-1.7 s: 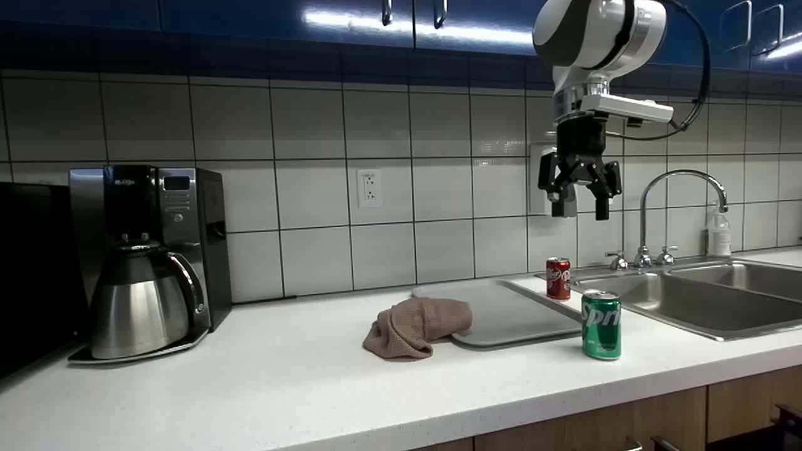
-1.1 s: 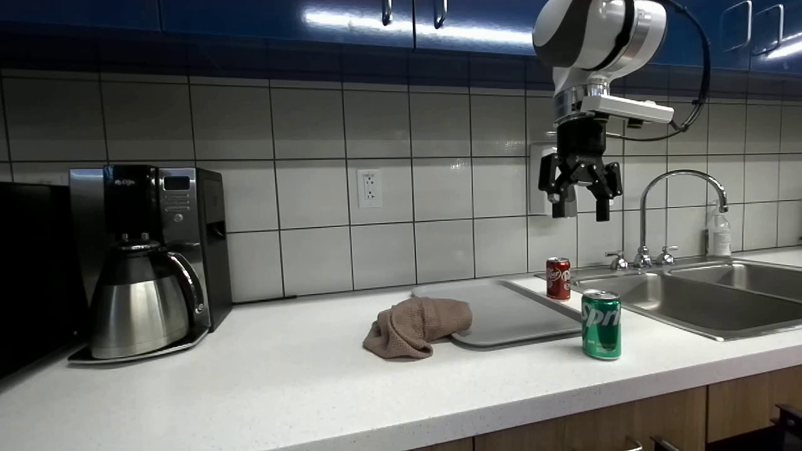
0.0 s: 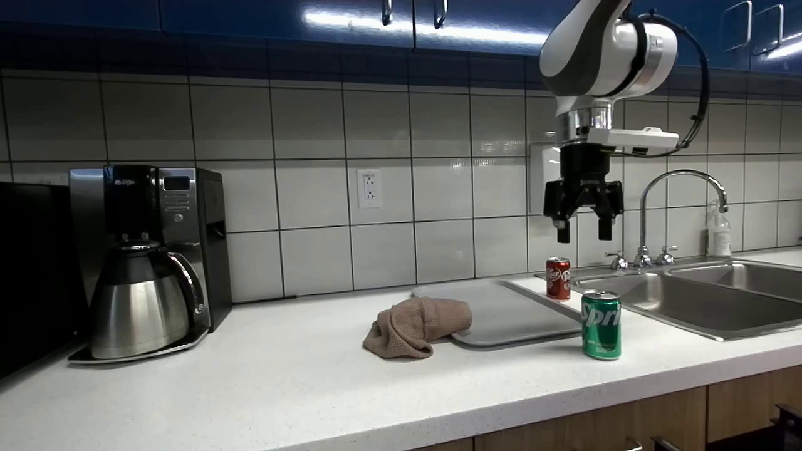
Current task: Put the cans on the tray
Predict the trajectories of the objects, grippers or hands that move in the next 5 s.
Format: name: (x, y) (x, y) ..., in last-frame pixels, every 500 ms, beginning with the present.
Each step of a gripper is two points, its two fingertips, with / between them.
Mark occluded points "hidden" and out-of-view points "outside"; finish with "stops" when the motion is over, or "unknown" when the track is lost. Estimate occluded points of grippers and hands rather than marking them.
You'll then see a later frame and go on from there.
green Sprite can: (601, 326) (601, 326) (601, 326) (601, 326) (601, 326) (601, 326) (601, 326) (601, 326) (597, 318) (590, 303) (580, 288)
gripper: (603, 239)/(567, 243) (613, 255)/(578, 260) (619, 274)/(583, 282) (616, 293)/(582, 301) (615, 307)/(581, 317) (612, 307)/(580, 318) (612, 307)/(579, 317) (609, 311)/(582, 320) (609, 315)/(586, 322) (601, 297)/(578, 304) (588, 277)/(565, 283)

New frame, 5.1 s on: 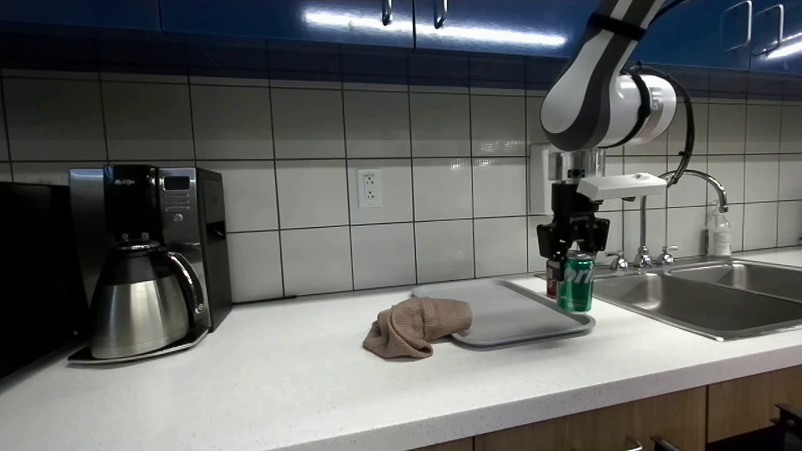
green Sprite can: (575, 282) (561, 289) (549, 296) (543, 299) stops
gripper: (583, 274)/(560, 279) (567, 276)/(545, 282) (555, 290)/(534, 295) (552, 289)/(526, 296) (554, 279)/(522, 286) (554, 258)/(522, 265) (570, 243)/(536, 250) (596, 242)/(560, 249) (603, 243)/(565, 250) (602, 245)/(565, 252) (605, 251)/(567, 260)

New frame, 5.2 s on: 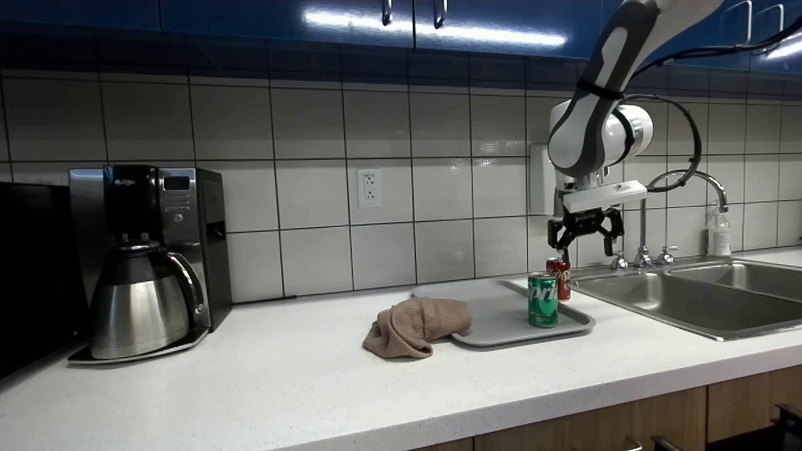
gripper: (607, 254)/(568, 263) (598, 267)/(561, 273) (590, 269)/(554, 273) (581, 273)/(547, 277) (577, 276)/(545, 279) (577, 274)/(544, 277) (573, 276)/(541, 278) (571, 279)/(546, 281) (574, 279)/(552, 281) (573, 275)/(550, 276) (564, 267)/(542, 269)

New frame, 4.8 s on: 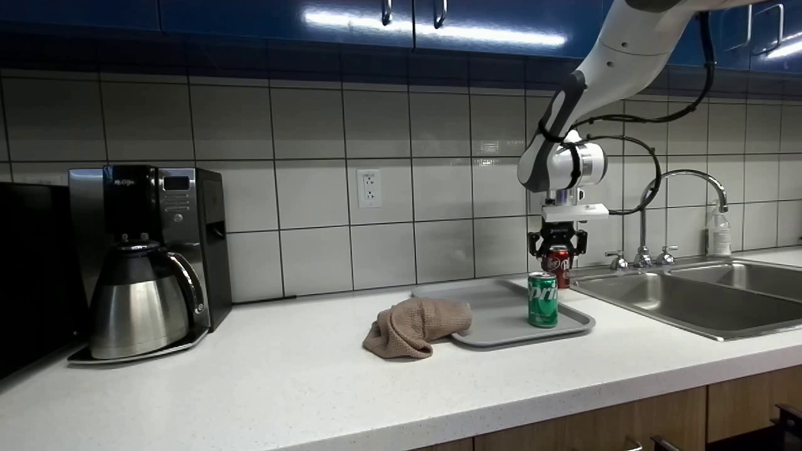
red Dr Pepper can: (559, 267) (545, 263) (530, 265) (517, 270) (511, 274) stops
gripper: (569, 269)/(546, 271) (554, 266)/(532, 267) (539, 266)/(518, 268) (525, 270)/(505, 272) (517, 274)/(497, 277) (516, 266)/(490, 270) (515, 260)/(489, 264) (517, 250)/(490, 254) (525, 244)/(498, 248) (534, 236)/(506, 239) (544, 223)/(514, 227)

